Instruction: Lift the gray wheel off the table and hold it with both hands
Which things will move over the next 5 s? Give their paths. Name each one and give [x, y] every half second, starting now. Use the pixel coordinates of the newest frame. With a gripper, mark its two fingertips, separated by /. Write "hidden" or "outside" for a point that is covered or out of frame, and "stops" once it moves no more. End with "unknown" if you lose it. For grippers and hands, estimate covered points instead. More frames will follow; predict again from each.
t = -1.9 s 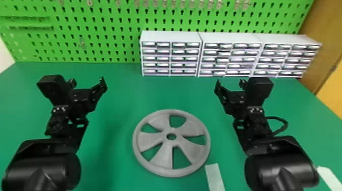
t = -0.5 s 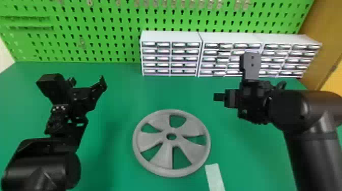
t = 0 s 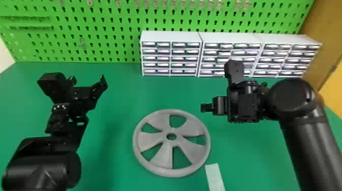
gray spoked wheel: [172, 142] [172, 142] [172, 142] [172, 142] [172, 142] [172, 142] [172, 142] [172, 143] [172, 146] [170, 138] [168, 130]
robot's right gripper: [204, 108]/[223, 108] [200, 117]/[220, 118] [200, 126]/[219, 126] [199, 130]/[218, 130] [197, 132]/[216, 132] [197, 135]/[216, 134] [198, 136]/[214, 135] [202, 138]/[210, 137] [205, 138]/[208, 138] [205, 138]/[208, 138] [203, 128]/[206, 128]

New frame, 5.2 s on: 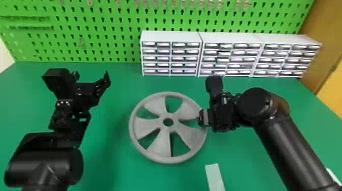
gray spoked wheel: [168, 127] [164, 109] [160, 92] [154, 83] [148, 74] [143, 66] [144, 63] [142, 60] [140, 56] [139, 54] [138, 54]
robot's left gripper: [81, 71]/[107, 71] [80, 71]/[107, 70] [80, 70]/[106, 70] [79, 70]/[106, 69] [79, 70]/[106, 69] [83, 66]/[110, 65] [86, 69]/[112, 67] [91, 77]/[116, 74] [91, 79]/[114, 76] [97, 77]/[114, 75] [109, 76]/[116, 75]
robot's right gripper: [202, 121]/[205, 121] [199, 101]/[202, 101] [195, 89]/[198, 89] [193, 74]/[197, 75] [188, 63]/[191, 63] [183, 61]/[187, 61] [187, 58]/[190, 57] [186, 52]/[190, 52] [185, 49]/[188, 49] stops

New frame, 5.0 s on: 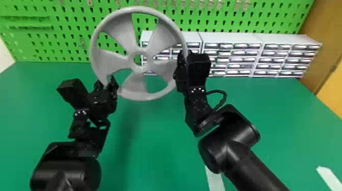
robot's left gripper: [109, 76]/[116, 75] [112, 78]/[118, 76] [107, 75]/[113, 74] [107, 74]/[112, 73] [104, 71]/[110, 70] stops

